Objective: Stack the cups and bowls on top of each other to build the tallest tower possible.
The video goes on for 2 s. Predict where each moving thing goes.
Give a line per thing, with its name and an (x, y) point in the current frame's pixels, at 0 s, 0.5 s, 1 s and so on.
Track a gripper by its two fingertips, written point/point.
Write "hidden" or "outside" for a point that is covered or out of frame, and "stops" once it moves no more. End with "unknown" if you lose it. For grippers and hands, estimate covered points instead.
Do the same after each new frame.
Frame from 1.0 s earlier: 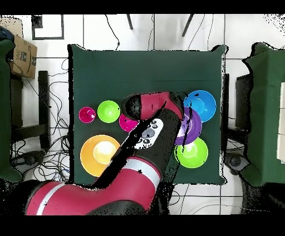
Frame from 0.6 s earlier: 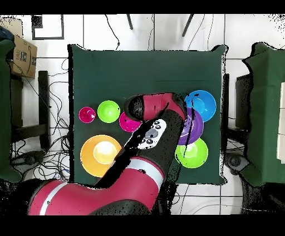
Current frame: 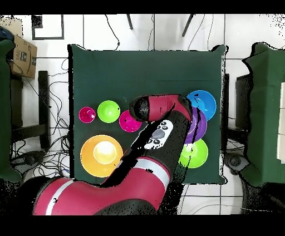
purple bowl: (187, 124) (187, 125) (186, 128) stops
gripper: (177, 112)/(177, 112) (177, 113)/(177, 113) (175, 117)/(175, 117) (173, 119)/(173, 119) (172, 119)/(172, 119)

